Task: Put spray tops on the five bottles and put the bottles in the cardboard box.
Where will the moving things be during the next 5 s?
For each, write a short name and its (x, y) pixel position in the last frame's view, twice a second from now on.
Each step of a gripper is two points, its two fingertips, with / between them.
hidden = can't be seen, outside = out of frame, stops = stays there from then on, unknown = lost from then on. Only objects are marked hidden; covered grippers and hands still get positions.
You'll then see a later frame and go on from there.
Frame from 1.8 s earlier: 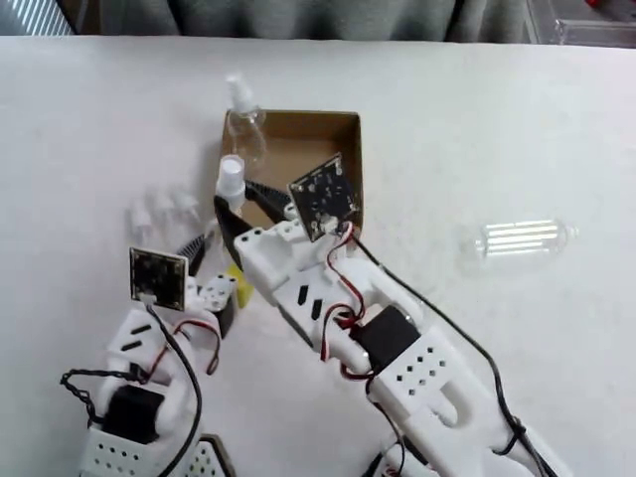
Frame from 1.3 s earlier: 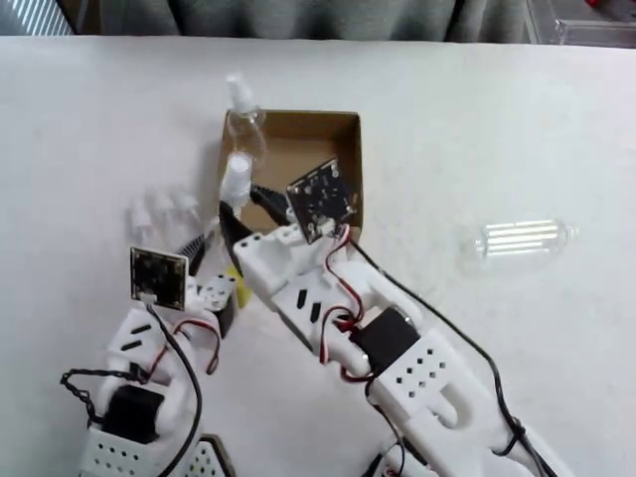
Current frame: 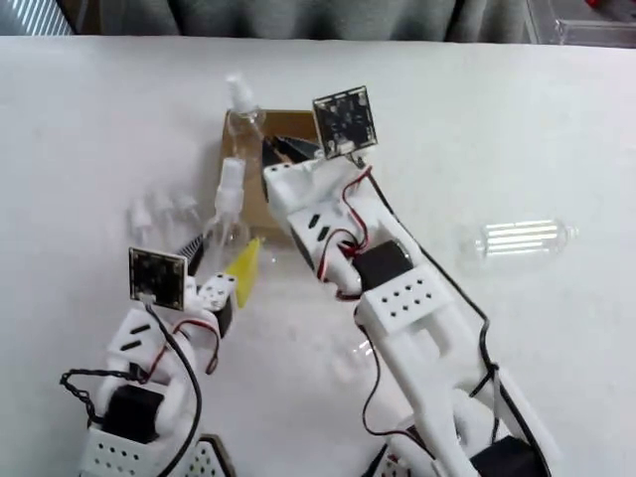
clear plastic bottle: (226, 244) (225, 245) (225, 245) (225, 245) (225, 245) (225, 245) (225, 246) (226, 248) (215, 241) (189, 221) (190, 205)
white spray top: (231, 187) (228, 188) (225, 188) (223, 189) hidden hidden hidden (228, 193) (214, 184) (175, 163) (172, 145)
left gripper: (210, 231)/(258, 237) (210, 231)/(256, 240) (210, 231)/(254, 242) (211, 231)/(252, 245) (211, 231)/(252, 245) (211, 231)/(252, 246) (211, 231)/(249, 249) (212, 232)/(246, 253) (201, 226)/(238, 241) (171, 206)/(218, 207) (170, 189)/(221, 187)
right gripper: (264, 139)/(275, 136) (251, 143)/(261, 140) (238, 147)/(248, 144) (226, 150)/(235, 147) (219, 147)/(228, 144) (212, 145)/(221, 142) (213, 155)/(222, 152) (221, 170)/(231, 167) (233, 199)/(242, 194) (248, 254)/(257, 249) (246, 286)/(254, 281)

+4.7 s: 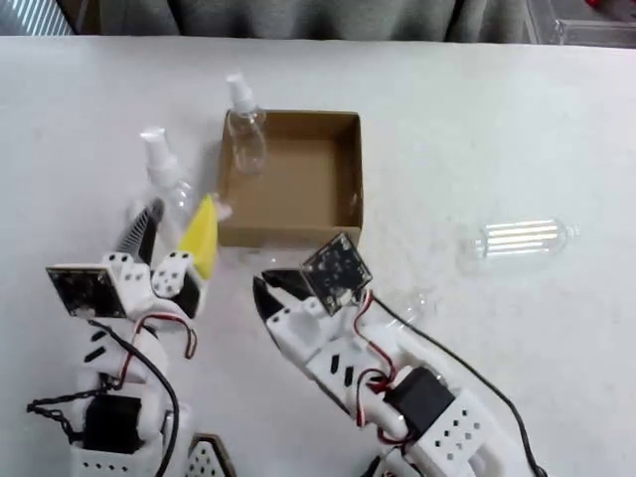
clear plastic bottle: (179, 213) (198, 200) (217, 188) (225, 203) (234, 218) (241, 222) (239, 219) (242, 216) (247, 214) (252, 212) (234, 182)
white spray top: (159, 155) (181, 139) (203, 122) (216, 136) (228, 150) (235, 155) (230, 153) (225, 156) (220, 162) (215, 167) (194, 139)
left gripper: (159, 198)/(210, 194) (177, 183)/(228, 182) (196, 169)/(246, 171) (207, 182)/(258, 187) (219, 195)/(270, 202) (226, 196)/(278, 206) (222, 194)/(276, 203) (220, 194)/(275, 201) (218, 194)/(275, 200) (216, 194)/(274, 199) (200, 162)/(254, 163)
right gripper: (254, 276)/(262, 271) (241, 293)/(248, 287) (228, 309)/(234, 303) (234, 307)/(240, 300) (240, 305)/(247, 297) (244, 302)/(252, 293) (249, 296)/(257, 285) (255, 286)/(263, 276) (261, 274)/(270, 267) (267, 263)/(276, 257) (266, 260)/(274, 256)

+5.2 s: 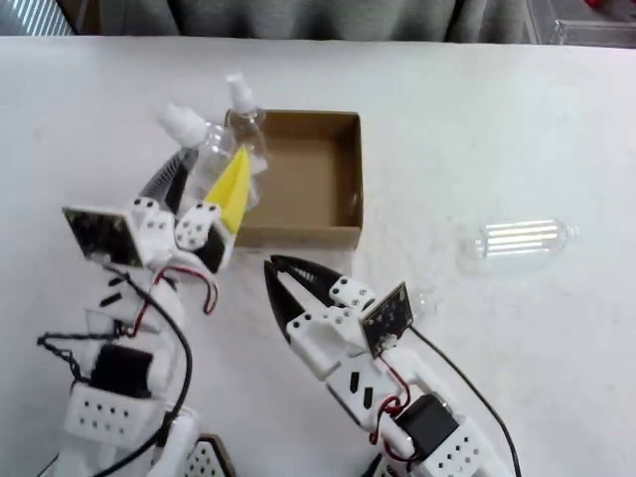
clear plastic bottle: (225, 167) (236, 150) (240, 157) (239, 159) (236, 163) (236, 168) (235, 170) (234, 176) (234, 183) (235, 192) (235, 193)
white spray top: (184, 124) (205, 101) (218, 110) (216, 112) (216, 117) (221, 120) (224, 123) (224, 131) (224, 139) (223, 148) (228, 152)
left gripper: (192, 146)/(243, 145) (211, 129)/(255, 127) (221, 140)/(261, 138) (219, 143)/(257, 140) (216, 146)/(254, 143) (217, 148)/(258, 146) (215, 149)/(261, 146) (214, 148)/(262, 148) (212, 151)/(262, 152) (212, 157)/(262, 159) (212, 157)/(272, 161)

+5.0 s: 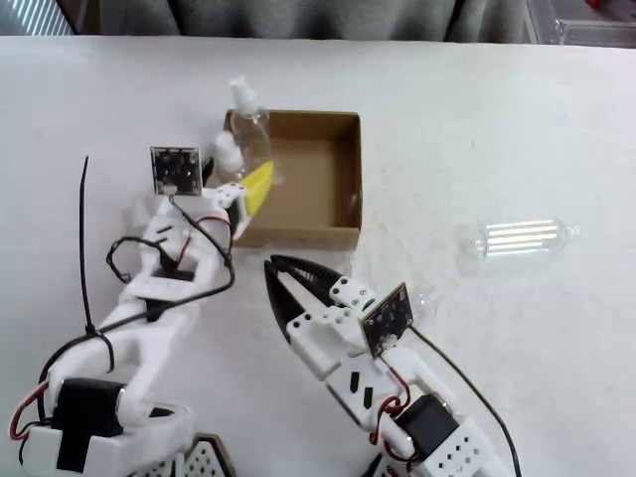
left gripper: (212, 157)/(272, 161) (212, 157)/(272, 161) (210, 156)/(272, 160) (207, 160)/(270, 163) (197, 189)/(266, 195) (185, 235)/(233, 247) (171, 265)/(196, 274) (169, 278)/(190, 288) (172, 282)/(194, 293) (148, 282)/(170, 289) (103, 279)/(124, 277)
right gripper: (265, 260)/(272, 256) (265, 260)/(272, 256) (265, 260)/(272, 256) (265, 260)/(272, 256) (265, 261)/(272, 257) (272, 257)/(278, 253) (335, 222)/(342, 218) (432, 211)/(440, 211) (455, 244)/(464, 245) (431, 280)/(442, 281) (412, 299)/(428, 299)

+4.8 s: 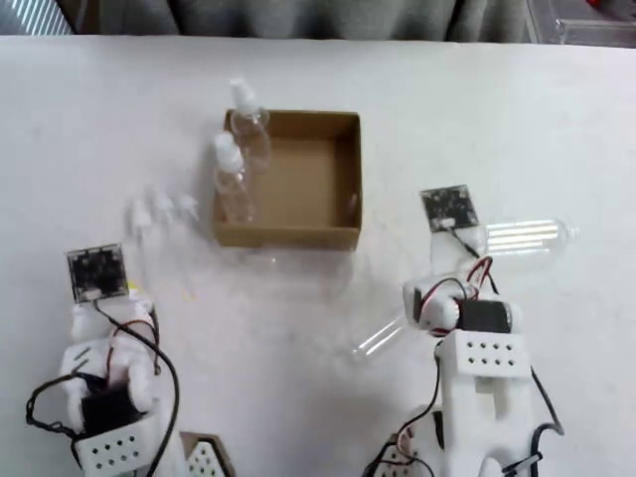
left gripper: (112, 282)/(133, 282) (88, 273)/(110, 270) (87, 236)/(112, 234) (102, 201)/(128, 194) (110, 206)/(137, 200) (118, 211)/(146, 206) (121, 216)/(153, 215) (122, 229)/(155, 232) (124, 233)/(155, 235) (129, 227)/(153, 228) (127, 228)/(147, 230)
right gripper: (419, 296)/(433, 296) (401, 304)/(419, 302) (405, 306)/(425, 304) stops

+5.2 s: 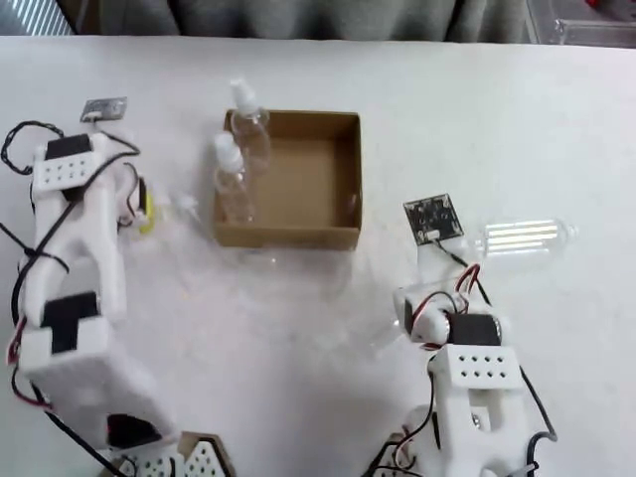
clear plastic bottle: (384, 327) (403, 345) (396, 358) (407, 359) (448, 372) (468, 380) (458, 376) (445, 367) (423, 351) (408, 340) (401, 337)
white spray top: (131, 234) (230, 260) (383, 286) (423, 299) (402, 291) (369, 283) (364, 283) stops
left gripper: (123, 230)/(144, 233) (227, 248)/(243, 252) (384, 270)/(396, 286) (431, 278)/(456, 308) (394, 257)/(446, 300) (296, 240)/(365, 274) (223, 272)/(295, 295) (194, 286)/(250, 300) (191, 285)/(237, 296) stops
right gripper: (405, 306)/(425, 304) (442, 310)/(461, 313) (549, 354)/(562, 366) (569, 383)/(579, 397) (569, 386)/(579, 400) (561, 379)/(572, 392) (528, 362)/(541, 374) (481, 340)/(496, 348) (439, 325)/(456, 329) (435, 316)/(453, 318) (447, 307)/(465, 310)

